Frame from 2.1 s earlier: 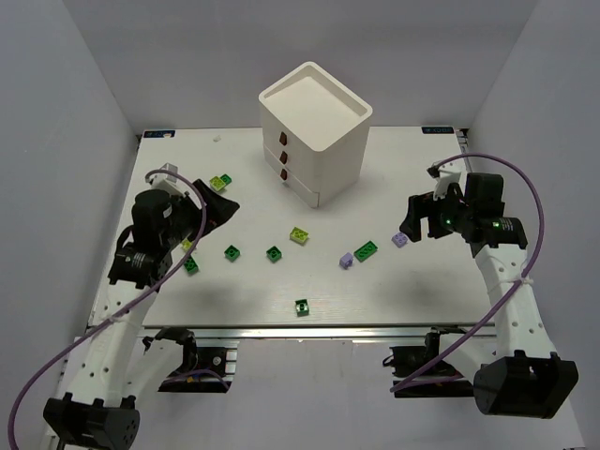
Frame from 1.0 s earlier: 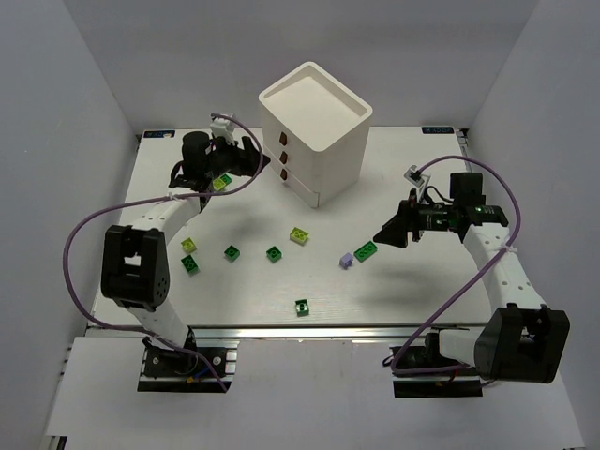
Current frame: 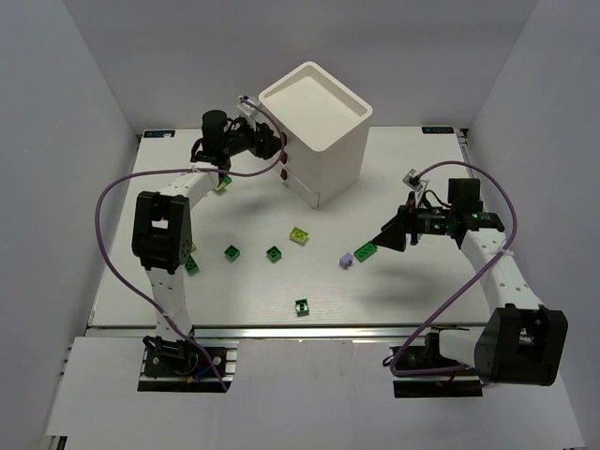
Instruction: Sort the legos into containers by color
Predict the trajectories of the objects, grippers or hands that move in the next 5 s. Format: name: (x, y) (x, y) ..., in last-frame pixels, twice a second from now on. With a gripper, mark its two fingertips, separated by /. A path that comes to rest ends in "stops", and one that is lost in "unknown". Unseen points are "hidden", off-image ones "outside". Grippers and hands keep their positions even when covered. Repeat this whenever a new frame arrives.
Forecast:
white top drawer with brown handle: (289, 139) (289, 138) (289, 138) (284, 142) (278, 148) stops
robot's left gripper: (275, 132)/(286, 143) (282, 137)/(288, 142) (286, 138)/(286, 138) (273, 151)/(273, 151) (257, 159)/(257, 159) (237, 158)/(258, 164) (201, 180)/(221, 173) (203, 187)/(221, 168) (209, 192)/(223, 177) (211, 191)/(223, 179) (214, 191)/(221, 184)
robot's right gripper: (372, 240)/(381, 229) (372, 240)/(381, 229) (373, 240)/(382, 229) (373, 241)/(383, 229) (373, 245)/(383, 233) (374, 250)/(382, 237) (371, 257)/(379, 243) (371, 248)/(383, 237) stops

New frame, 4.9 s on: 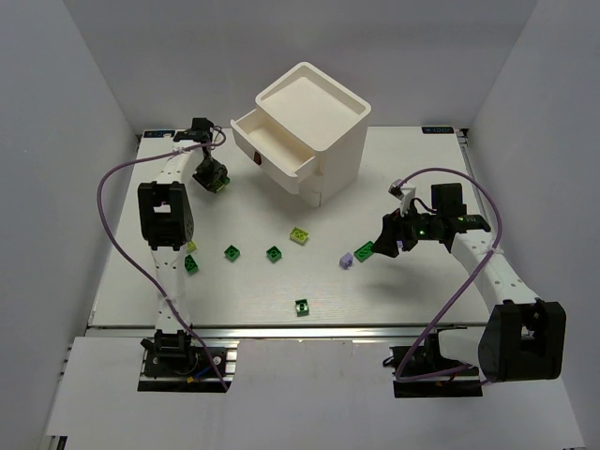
lime lego brick: (217, 185) (212, 195) (238, 222) (248, 230) (250, 231) (250, 231) (249, 222) (261, 158) (273, 127) (285, 137) (292, 150)
long dark green lego brick: (222, 183) (218, 192) (246, 221) (256, 229) (258, 230) (260, 229) (268, 227) (302, 252) hidden hidden (322, 256)
robot's left gripper: (214, 191)/(221, 184) (212, 202)/(220, 195) (236, 230)/(244, 226) (248, 237)/(255, 235) (250, 239)/(257, 237) (250, 239)/(257, 237) (245, 233)/(253, 231) (257, 151)/(265, 150) (273, 136)/(281, 133) (269, 129)/(284, 125) (237, 138)/(238, 138)
robot's right gripper: (371, 248)/(384, 238) (366, 262)/(375, 244) (330, 248)/(333, 239) (274, 233)/(289, 228) (261, 231)/(277, 228) (260, 231)/(264, 231) (273, 224)/(276, 223) (317, 263)/(320, 260) (315, 271)/(326, 256) (317, 272)/(327, 255) (315, 260)/(324, 239)

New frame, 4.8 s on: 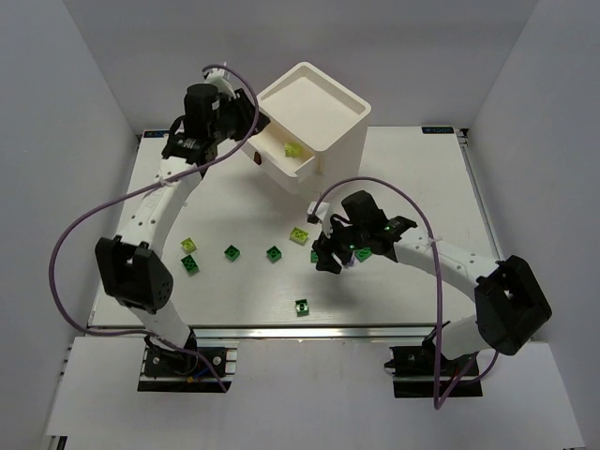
lime rectangular lego brick: (299, 235) (299, 235) hidden hidden (300, 234) (295, 204) (290, 174) (287, 166) stops
small lime square lego brick: (188, 246) (188, 246) hidden hidden hidden hidden (188, 246) (189, 247) (195, 238) (223, 185) (269, 104)
robot's left gripper: (260, 121)/(267, 119) (196, 194)/(218, 182) (187, 238)/(207, 223) (188, 247)/(208, 232) (183, 256)/(209, 241) (175, 248)/(201, 237) (171, 244)/(197, 233) (178, 248)/(196, 240) (187, 246)/(197, 242) (223, 172)/(231, 168) (269, 116)/(275, 113)
robot's right gripper: (317, 267)/(324, 250) (308, 256)/(318, 233) (298, 241)/(310, 220) (298, 238)/(302, 229) (300, 239)/(301, 228) (283, 185)/(284, 172) (277, 156)/(283, 146) (281, 157)/(291, 144) (311, 158)/(320, 145) (333, 202)/(333, 202) (335, 225)/(335, 225)

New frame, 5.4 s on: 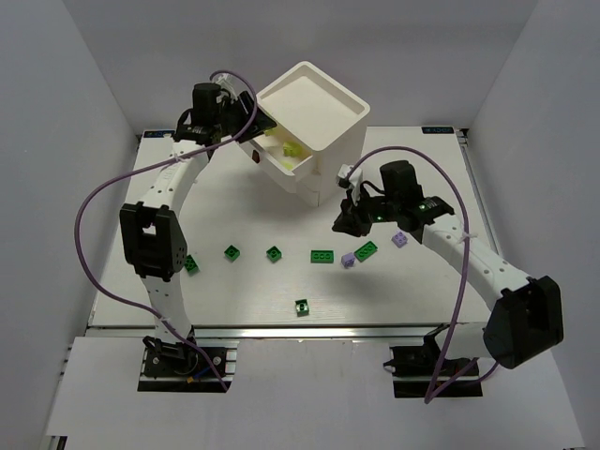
white top drawer with brown handle: (275, 148) (275, 148) (276, 148) (281, 146) (286, 143) (293, 138) stops
small lime square lego brick: (269, 130) (271, 141) (273, 148) (277, 146) (281, 145) hidden hidden hidden hidden hidden hidden
robot's left gripper: (264, 130)/(275, 123) (260, 114)/(260, 114) (196, 201)/(216, 188) (196, 236)/(215, 219) (201, 239)/(219, 221) (203, 237)/(221, 219) (215, 228)/(230, 212) (258, 198)/(264, 192) (277, 169)/(289, 169) (282, 151)/(297, 157) (289, 155)/(290, 155)
robot's right gripper: (332, 228)/(334, 223) (308, 214)/(308, 214) (271, 193)/(271, 193) (275, 169)/(275, 169) (277, 157)/(277, 157) (290, 150)/(290, 150) (291, 157)/(291, 157) (302, 185)/(305, 176) (339, 228)/(338, 212) (349, 225)/(348, 206) (350, 224)/(350, 206)

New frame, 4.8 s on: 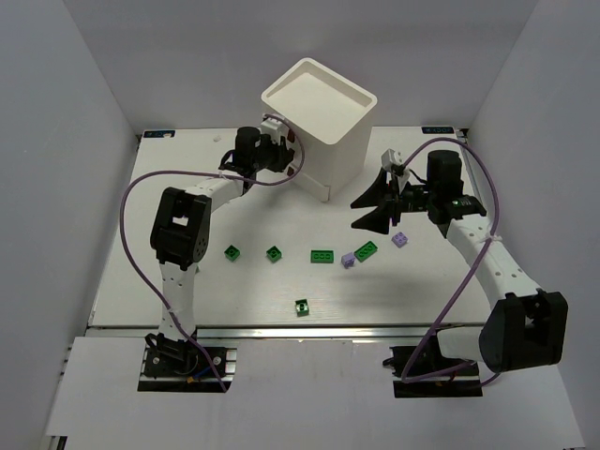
white middle drawer with brown handle: (296, 156) (296, 156) (292, 160) (288, 163) stops
long dark green lego brick: (322, 256) (322, 256) (322, 256) (322, 256) (322, 256) (322, 256) (322, 260) hidden hidden hidden (301, 176)
robot's left gripper: (288, 155)/(291, 156) (288, 157)/(289, 157) (274, 165)/(274, 165) (251, 168)/(271, 173) (212, 179)/(241, 171) (183, 247)/(207, 226) (192, 266)/(208, 251) (180, 272)/(203, 253) (182, 267)/(206, 249) (183, 274)/(207, 257) (190, 263)/(199, 257)
robot's right gripper: (350, 223)/(350, 205) (351, 231)/(351, 213) (352, 238)/(352, 221) (345, 255)/(345, 232) (324, 266)/(327, 242) (322, 265)/(326, 244) (321, 266)/(322, 257) (288, 163)/(292, 152) (298, 168)/(304, 158) (294, 170)/(307, 154) (303, 192)/(315, 171)

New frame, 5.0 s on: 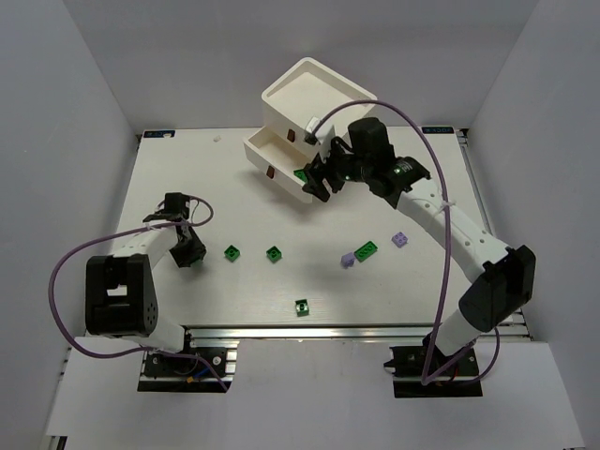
dark green rectangular lego brick: (196, 260) (228, 172) (266, 129) (285, 165) (285, 165) (285, 165) (285, 165) (285, 165) hidden (288, 165) (288, 165)
small dark green square lego brick: (302, 307) (302, 307) (302, 307) (302, 307) (302, 307) (302, 307) (298, 296) hidden hidden hidden (315, 172)
small dark green square lego brick: (232, 253) (232, 253) (232, 253) (232, 253) (232, 253) (232, 253) (232, 253) (232, 253) (232, 253) (234, 251) (240, 243)
robot's left gripper: (190, 264)/(199, 258) (221, 182)/(229, 177) (269, 135)/(276, 130) (270, 140)/(280, 131) (234, 170)/(250, 161) (210, 244)/(229, 233) (209, 263)/(228, 248) (217, 262)/(236, 247) (220, 256)/(238, 241) (226, 251)/(239, 241) (234, 240)/(243, 233)
robot's right gripper: (302, 188)/(315, 168) (320, 238)/(320, 238) (322, 254)/(323, 249) (323, 265)/(326, 247) (321, 313)/(313, 287) (307, 318)/(299, 292) (302, 304)/(300, 293) (289, 177)/(294, 166) (299, 173)/(309, 156) (298, 169)/(310, 152) (307, 188)/(317, 171)

